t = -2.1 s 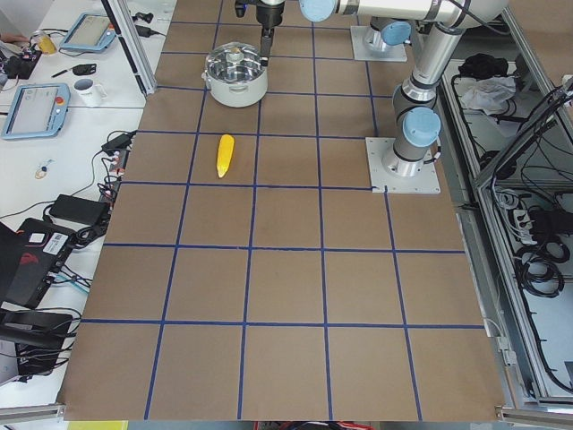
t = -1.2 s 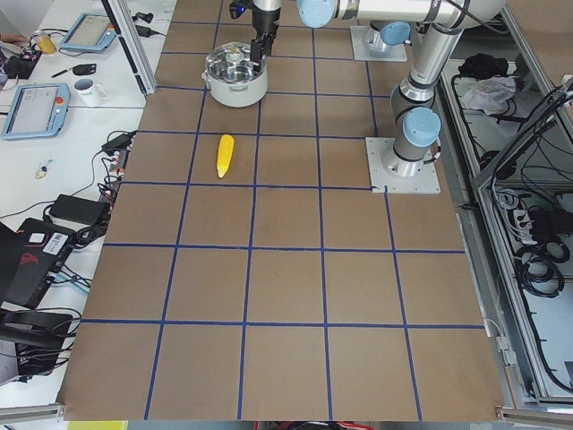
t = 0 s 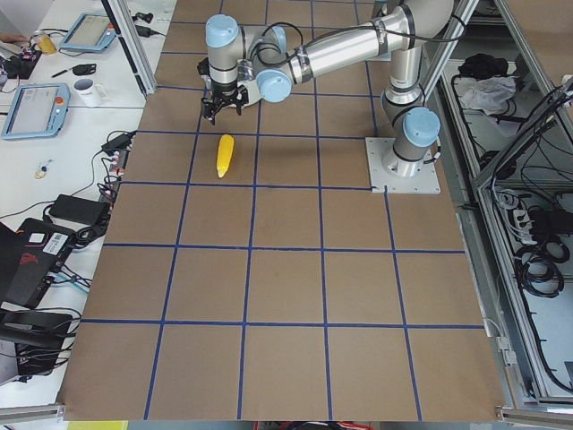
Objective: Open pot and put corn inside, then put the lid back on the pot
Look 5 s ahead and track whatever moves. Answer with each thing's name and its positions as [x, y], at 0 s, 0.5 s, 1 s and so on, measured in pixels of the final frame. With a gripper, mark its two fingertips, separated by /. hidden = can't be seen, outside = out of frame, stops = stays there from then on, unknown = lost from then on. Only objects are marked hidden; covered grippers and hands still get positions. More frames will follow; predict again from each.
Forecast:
yellow corn cob: [225, 155] [225, 155] [225, 155] [225, 155] [223, 156] [222, 156] [221, 155] [219, 141] [216, 127] [222, 92] [230, 47]
glass pot lid: [235, 62] [235, 62] [235, 62] [235, 62] [234, 61] [234, 60] [235, 56] [248, 32] [261, 7] hidden hidden
robot's left gripper: [214, 127]/[238, 118] [215, 144]/[238, 136] [213, 153]/[236, 146] [213, 155]/[235, 149] [213, 158]/[236, 154] [211, 161]/[234, 156] [214, 163]/[230, 159] [215, 155]/[225, 152] [212, 112]/[220, 110] [215, 64]/[223, 64] [223, 47]/[231, 48]
robot's right gripper: [243, 0]/outside [227, 38]/[233, 26] [228, 54]/[233, 41] [227, 58]/[232, 46] [228, 59]/[231, 48] [228, 59]/[231, 52] [225, 53]/[227, 47] [237, 20]/[238, 13] outside outside outside

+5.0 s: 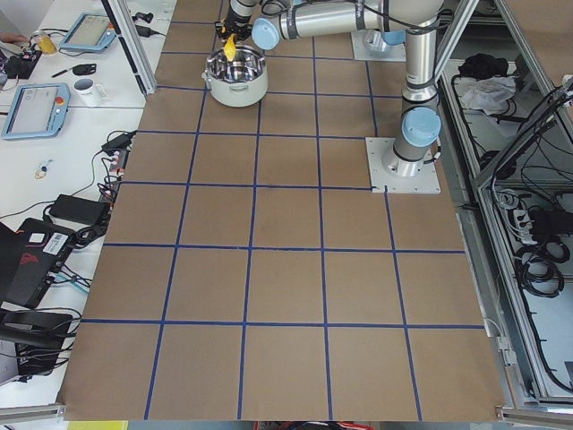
yellow corn cob: [230, 47] [231, 56] [232, 65] [232, 71] stops
robot's left gripper: [224, 47]/[231, 48] [230, 64]/[237, 63] [231, 69]/[238, 69] [225, 64]/[243, 61] [232, 59]/[251, 52] [227, 71]/[245, 58] [243, 76]/[250, 57] [254, 76]/[256, 58] [257, 78]/[258, 61] [258, 81]/[260, 64] [259, 82]/[260, 65]
robot's right gripper: outside outside outside outside outside [249, 0]/outside [235, 40]/[237, 34] [231, 54]/[234, 48] stops

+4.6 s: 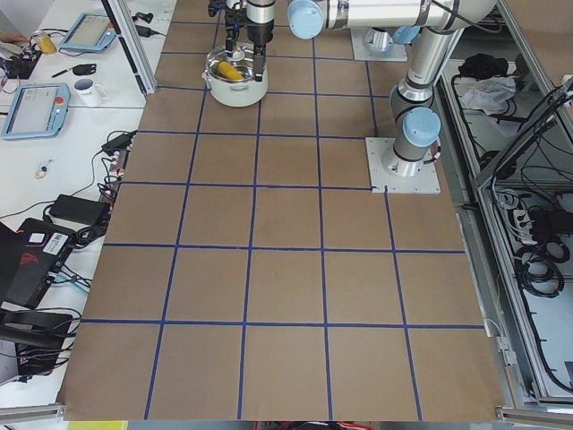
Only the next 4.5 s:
robot's right gripper: [229, 58]/[232, 51] [228, 58]/[231, 51] [228, 58]/[231, 52] [228, 58]/[231, 52] [229, 59]/[232, 52] [232, 38]/[238, 26] outside outside stops

